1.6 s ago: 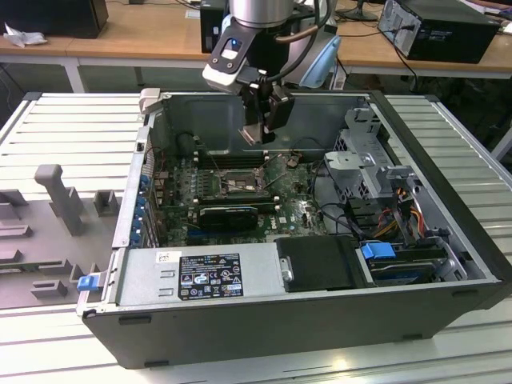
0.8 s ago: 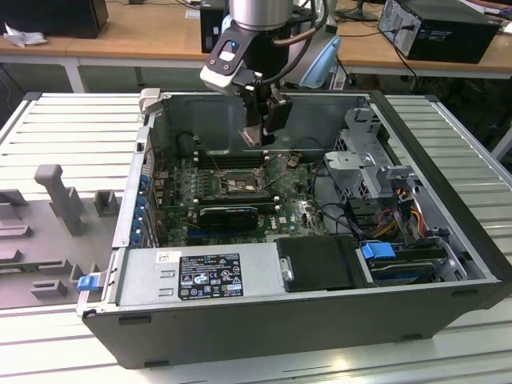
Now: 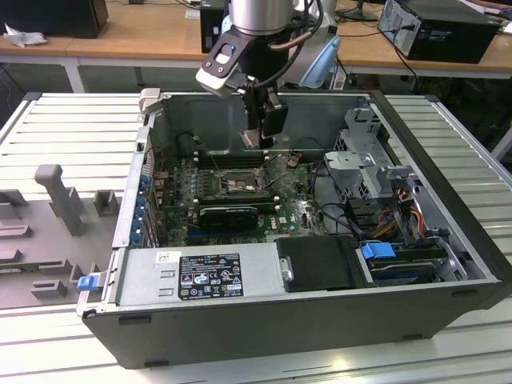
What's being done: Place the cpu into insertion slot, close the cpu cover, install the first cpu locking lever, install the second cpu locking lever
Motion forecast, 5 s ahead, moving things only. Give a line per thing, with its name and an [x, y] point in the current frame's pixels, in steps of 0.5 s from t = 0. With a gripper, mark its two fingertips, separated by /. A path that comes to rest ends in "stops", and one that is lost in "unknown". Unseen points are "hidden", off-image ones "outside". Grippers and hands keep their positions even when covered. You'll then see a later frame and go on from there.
silver square CPU: [256, 138] [254, 140] [252, 142] [253, 143] [253, 143] [253, 147] [253, 151] [252, 156] [252, 159] [251, 163] [247, 167]
gripper: [265, 159]/[255, 142] [259, 162]/[251, 144] [258, 163]/[252, 145] [258, 163]/[253, 146] [258, 164]/[253, 146] [257, 165]/[253, 147] [255, 171]/[254, 153] [255, 175]/[253, 158] [255, 179]/[251, 161] [254, 183]/[249, 166] [250, 187]/[246, 169]

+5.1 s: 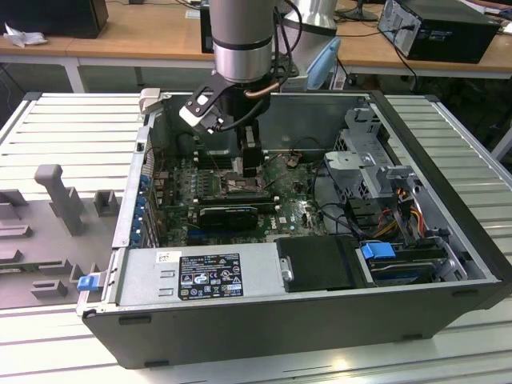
silver square CPU: [247, 167] [244, 171] [242, 174] [241, 176] [241, 178] stops
gripper: [249, 187]/[246, 170] [246, 191]/[243, 173] [243, 193]/[241, 176] [243, 196]/[241, 179] [242, 198]/[240, 181] [242, 200]/[240, 183] [242, 201]/[240, 184] [242, 201]/[240, 184] [242, 202]/[240, 182] [242, 199]/[240, 180] [242, 192]/[241, 187]

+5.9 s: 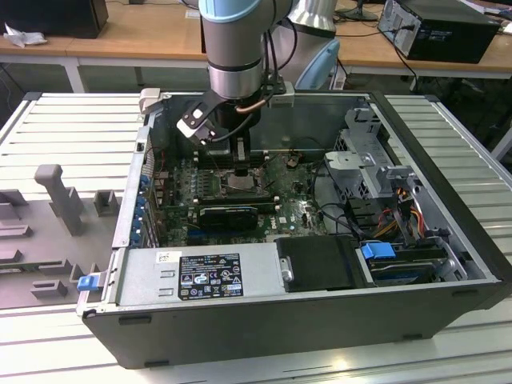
gripper: [242, 185]/[241, 185] [242, 184]/[242, 184] [242, 184]/[242, 184] [242, 182]/[242, 182] [242, 180]/[242, 180] [242, 178]/[242, 178] [242, 176]/[242, 176] [242, 174]/[242, 174] [242, 173]/[242, 172] stops

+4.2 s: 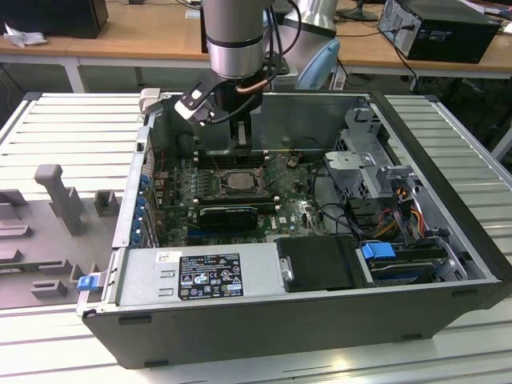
gripper: [242, 172]/[242, 172] [242, 170]/[242, 170] [242, 169]/[242, 168] [246, 169]/[246, 168] [248, 168]/[248, 168] [248, 167]/[248, 167] [248, 165]/[248, 165] [248, 164]/[248, 164] [248, 162]/[248, 162] stops

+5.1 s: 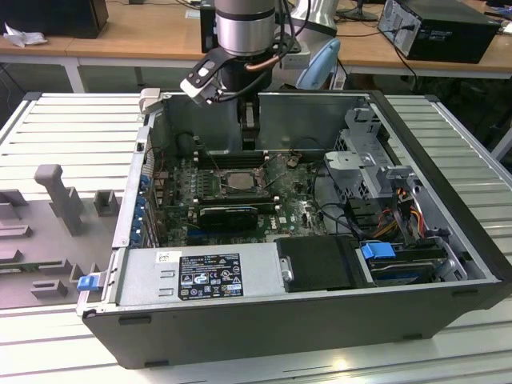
gripper: [249, 159]/[249, 159] [249, 157]/[249, 157] [249, 156]/[249, 156] [250, 156]/[250, 155] [257, 156]/[257, 155] [261, 156]/[261, 156] [264, 156]/[264, 156] [268, 156]/[268, 156] [271, 156]/[271, 155] [273, 154]/[273, 154] [278, 154]/[278, 154]

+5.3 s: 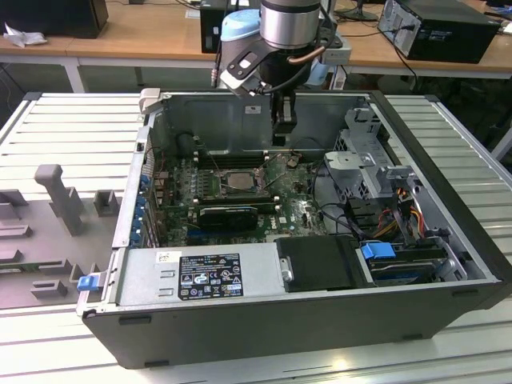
gripper: [280, 154]/[280, 154] [283, 154]/[283, 154] [287, 154]/[287, 153] [290, 154]/[290, 153] [295, 153]/[295, 153] [299, 153]/[298, 153] [302, 153]/[302, 153] [307, 153]/[307, 153] [311, 153]/[311, 152] [315, 153]/[315, 152] [319, 153]/[319, 153]

